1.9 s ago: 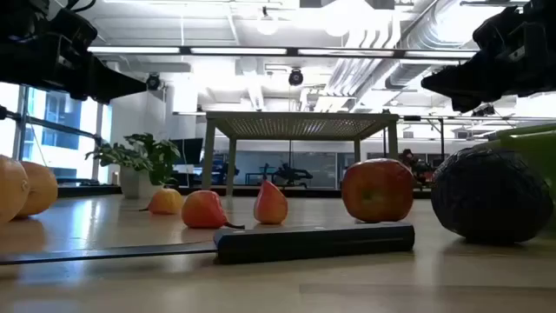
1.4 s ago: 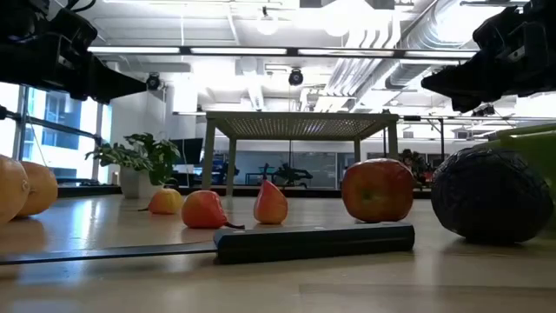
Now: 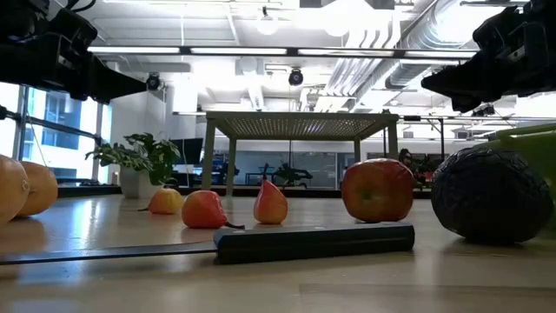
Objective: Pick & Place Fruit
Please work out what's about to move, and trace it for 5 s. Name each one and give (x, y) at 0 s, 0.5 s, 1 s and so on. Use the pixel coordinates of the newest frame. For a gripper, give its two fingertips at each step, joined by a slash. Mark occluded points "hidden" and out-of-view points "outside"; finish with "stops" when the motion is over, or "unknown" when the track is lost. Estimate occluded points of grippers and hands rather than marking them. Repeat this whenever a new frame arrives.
robot's right gripper: (423, 83)/(423, 84) (423, 83)/(423, 84) (423, 83)/(423, 84) (423, 83)/(423, 84) (423, 83)/(423, 84) (423, 83)/(423, 84) (423, 83)/(423, 84) (423, 83)/(423, 84) (423, 83)/(423, 84) (424, 60)/(423, 61) outside

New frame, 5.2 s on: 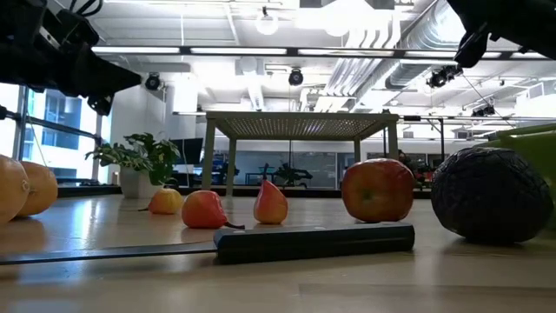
green colander: (540, 178) (540, 178) (540, 178) (540, 178) (540, 178) (540, 178) (540, 178) (539, 178) (536, 178) (531, 179) (525, 179)
robot's right gripper: outside outside outside/(426, 3) (429, 2)/(423, 19) (426, 21)/(418, 36) (463, 75)/(450, 87) (489, 123)/(470, 129) (493, 148)/(473, 151) (500, 171)/(480, 171) (510, 180)/(493, 181) (498, 180)/(497, 180)

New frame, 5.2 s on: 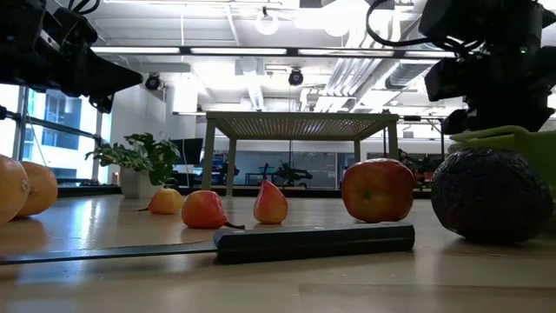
green colander: (523, 179) (518, 180) (503, 155) (475, 90) (419, 35) (375, 26) (345, 23) (342, 46) (344, 66) (340, 64) (336, 80)
robot's right gripper: (497, 180)/(497, 180) (498, 179)/(498, 179) (495, 169)/(495, 169) (460, 116)/(460, 116) (407, 65)/(407, 65) (370, 43)/(370, 44) (363, 39)/(363, 39) (370, 70)/(370, 70) (368, 83)/(368, 83) (369, 77)/(369, 77) (361, 93)/(362, 93)

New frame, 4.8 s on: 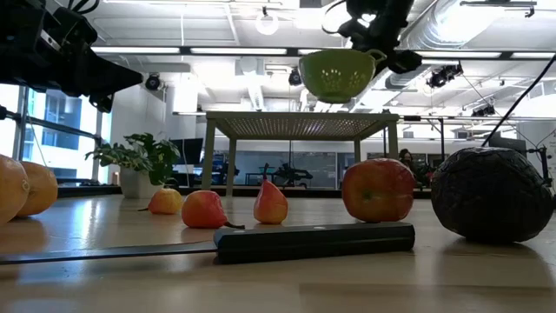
green colander: (337, 75) (335, 88) (337, 98) (337, 98) (339, 97) (334, 96) stops
robot's left gripper: (141, 80)/(141, 80) (141, 80)/(141, 80) (141, 80)/(141, 80) (141, 80)/(141, 80) (141, 80)/(141, 80) (141, 80)/(141, 80) (141, 80)/(141, 80) (142, 76)/(141, 74) (148, 70)/(135, 49) (154, 61)/(140, 35) (169, 78)/(158, 54)
robot's right gripper: (363, 87)/(364, 87) (362, 95)/(362, 96) (365, 104)/(365, 104) (366, 106)/(366, 107) (364, 107)/(370, 108) (358, 89)/(368, 94) (368, 56)/(377, 64) (399, 16)/(404, 26) (414, 17)/(419, 29) (410, 36)/(411, 50) (414, 60)/(415, 75)

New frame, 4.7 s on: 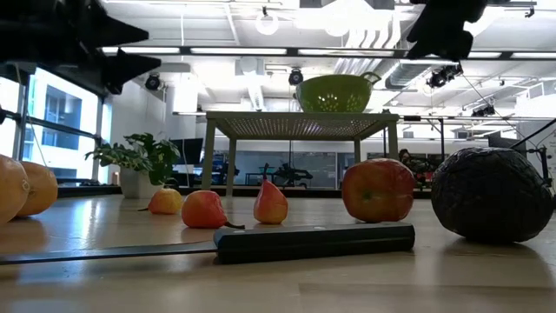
small yellow-red pear: (165, 202) (165, 202) (165, 202) (165, 202) (165, 202) (165, 202) (164, 202) (164, 202) (182, 192) (239, 153) (288, 100)
robot's left gripper: (162, 64)/(150, 39) (174, 80)/(161, 54) (171, 115)/(152, 92) (167, 147)/(140, 137) (180, 177)/(151, 177) (183, 198)/(155, 206) (181, 207)/(153, 218) (175, 210)/(162, 215) (188, 205)/(179, 208) (257, 158)/(256, 157) (297, 105)/(299, 100)
robot's right gripper: (408, 44)/(408, 58) (420, 67)/(421, 81) (422, 74)/(424, 88) (409, 75)/(411, 91) stops

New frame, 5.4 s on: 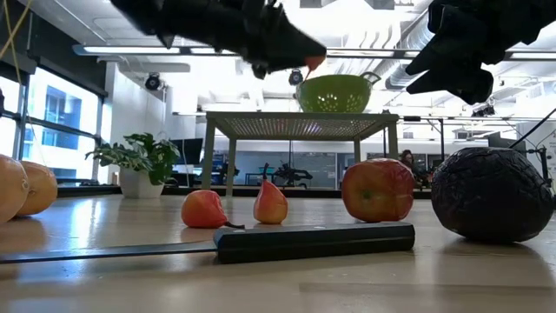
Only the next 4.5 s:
small yellow-red pear: (314, 57) (315, 51) (308, 52) (301, 44) (299, 32) (314, 70) hidden hidden hidden hidden
robot's left gripper: (322, 60)/(325, 54) (321, 59)/(325, 55) (312, 56)/(317, 52) (305, 46)/(309, 42) (304, 37)/(308, 33) (317, 75)/(321, 71) (315, 87)/(319, 83) (319, 94)/(323, 90) stops

